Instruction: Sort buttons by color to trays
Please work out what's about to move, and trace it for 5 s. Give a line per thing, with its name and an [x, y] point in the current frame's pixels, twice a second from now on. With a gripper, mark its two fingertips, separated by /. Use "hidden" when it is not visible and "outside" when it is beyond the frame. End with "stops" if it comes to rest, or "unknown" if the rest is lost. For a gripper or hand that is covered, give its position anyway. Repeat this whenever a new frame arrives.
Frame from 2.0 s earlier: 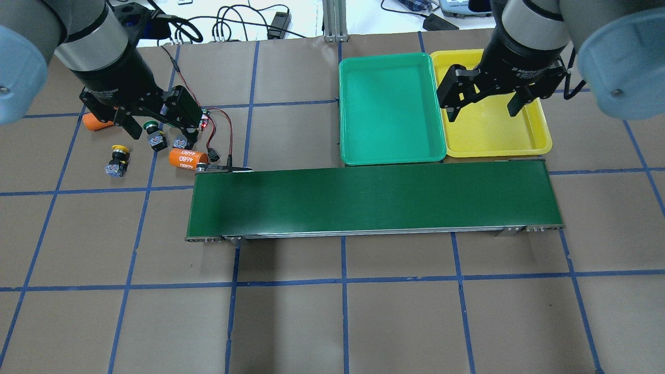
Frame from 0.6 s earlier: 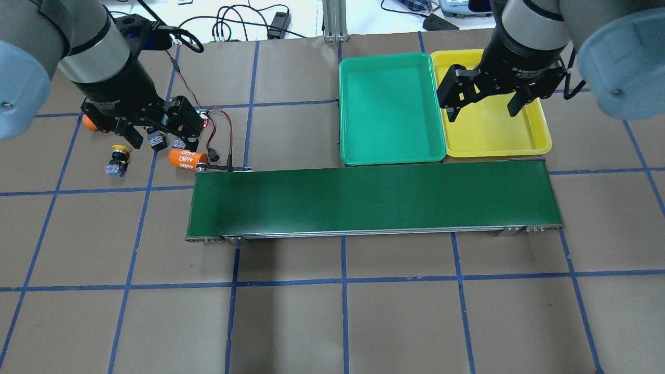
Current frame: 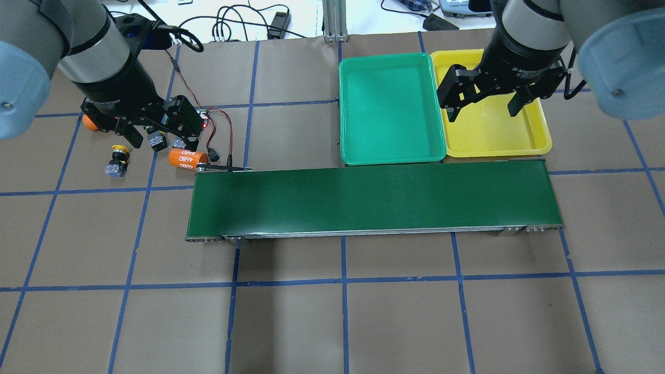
robot's left gripper: [143, 145]/[194, 147] [143, 146]/[193, 149] [142, 146]/[192, 149] [121, 146]/[170, 146] [76, 131]/[125, 130] [46, 120]/[92, 116] [34, 104]/[76, 99] [60, 106]/[96, 100] [75, 108]/[108, 102] [81, 113]/[113, 107] [83, 116]/[115, 110]

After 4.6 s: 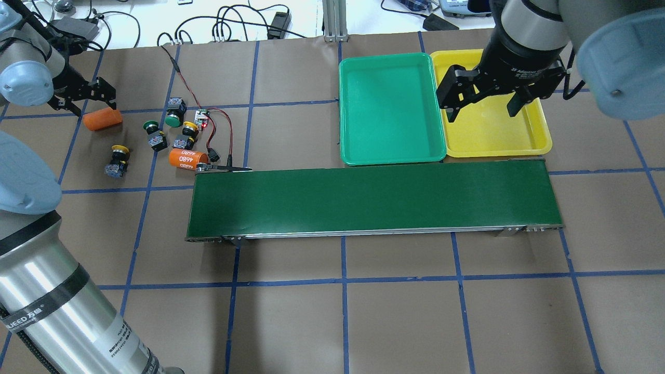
plain orange cylinder: [102, 118] [102, 118] [102, 118] [102, 118] [102, 118] [102, 119] [105, 119] [103, 106] [136, 110] [184, 146] [200, 180]
robot's left gripper: [81, 114]/[114, 107] [83, 116]/[115, 110] [83, 117]/[115, 111] [81, 115]/[114, 109] [81, 114]/[114, 108] [85, 117]/[117, 111] [91, 121]/[121, 115] [89, 107]/[120, 103] [123, 113]/[157, 110] [171, 146]/[206, 146] [186, 179]/[219, 182]

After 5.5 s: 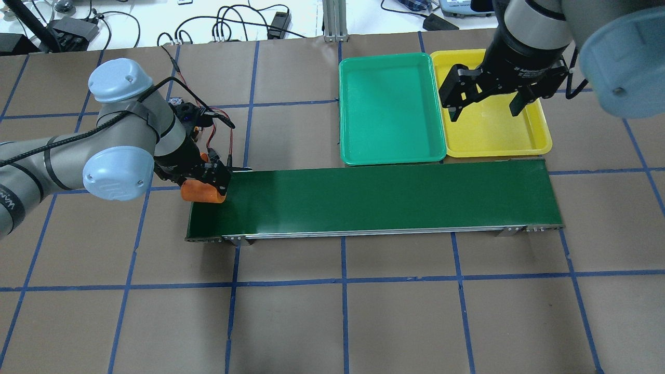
plain orange cylinder: [204, 191] [206, 199] [210, 201] [215, 198] [223, 194] [229, 194] [237, 194] [244, 194] [252, 194] [260, 194] [267, 194]
robot's left gripper: [190, 188]/[223, 192] [193, 197]/[226, 201] [190, 194]/[226, 198] [174, 168]/[212, 172] [141, 136]/[179, 140] [142, 130]/[177, 134] [160, 129]/[192, 130] [168, 140]/[200, 140] [172, 142]/[204, 144] [173, 144]/[206, 146] [173, 148]/[205, 150]

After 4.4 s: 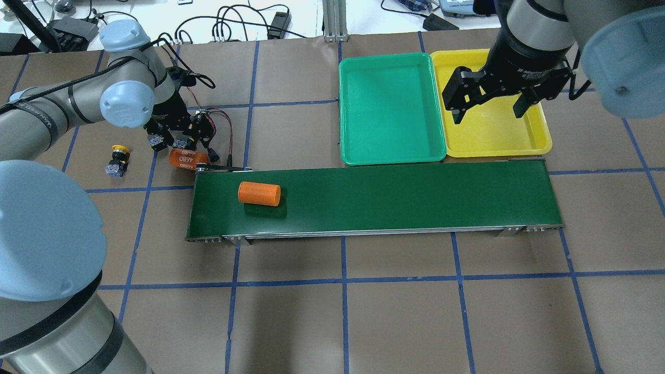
plain orange cylinder: [259, 194] [266, 194] [274, 193] [282, 193] [290, 193] [298, 192] [306, 192] [314, 192] [322, 192] [329, 193] [337, 193]
orange cylinder with white numbers: [188, 159] [188, 160] [188, 161] [188, 162] [187, 163] [184, 160] [176, 154] [169, 149] [176, 162] [189, 183] [201, 191]
robot's left gripper: [174, 144]/[206, 146] [173, 148]/[205, 149] [175, 152]/[207, 154] [175, 155]/[207, 157] [173, 154]/[205, 156] [173, 158]/[205, 160] [172, 156]/[202, 158] [152, 140]/[184, 141] [153, 145]/[187, 146] [173, 179]/[209, 180] [187, 185]/[222, 186]

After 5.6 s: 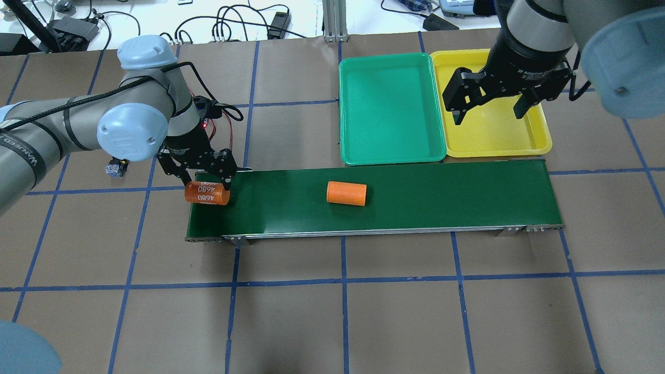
plain orange cylinder: [346, 193] [353, 193] [361, 193] [368, 192] [375, 192] [383, 192] [392, 192] [399, 191] [406, 191] [413, 191] [420, 190]
orange cylinder with white numbers: [207, 193] [214, 194] [221, 195] [229, 196] [236, 196] [243, 195] [250, 195] [257, 195] [265, 195] [272, 195] [278, 194]
yellow push button: [117, 161] [117, 161] [117, 161] [117, 161] [117, 161] [117, 161] [117, 161] [117, 161] [118, 161] [125, 152] [134, 140]
robot's left gripper: [192, 186]/[226, 188] [192, 183]/[230, 185] [171, 164]/[214, 164] [82, 141]/[128, 139] [61, 140]/[101, 139] [80, 146]/[116, 145] [100, 165]/[134, 163] [100, 169]/[134, 168] [107, 170]/[126, 170] [109, 166]/[123, 166] [125, 150]/[141, 151]

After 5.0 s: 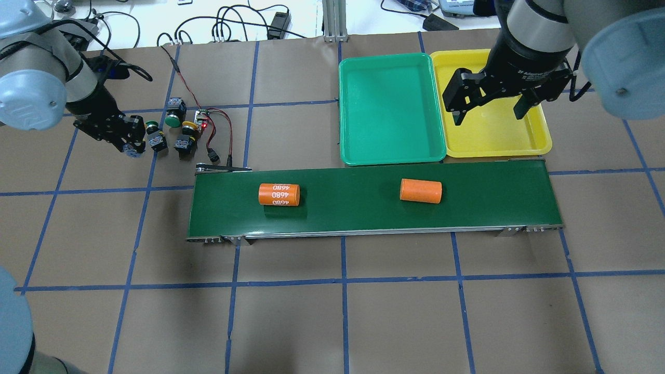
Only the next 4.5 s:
plain orange cylinder: [421, 190] [428, 190] [435, 190] [443, 190] [451, 189] [458, 189] [466, 189] [475, 188] [483, 188] [490, 188]
orange cylinder with white numbers: [279, 194] [287, 194] [294, 194] [300, 194] [308, 193] [315, 193] [323, 193] [331, 193] [338, 192] [347, 192]
yellow push button: [134, 139] [184, 171] [197, 185] [205, 193] [212, 194] [220, 194] [228, 193] [236, 193] [244, 193] [251, 193]
robot's left gripper: [128, 151]/[144, 151] [175, 181]/[191, 183] [189, 193]/[204, 194] [195, 202]/[210, 204] [179, 190]/[214, 191] [126, 137]/[165, 135] [103, 133]/[139, 130] [108, 145]/[142, 140] [122, 146]/[155, 138] [129, 149]/[161, 140]

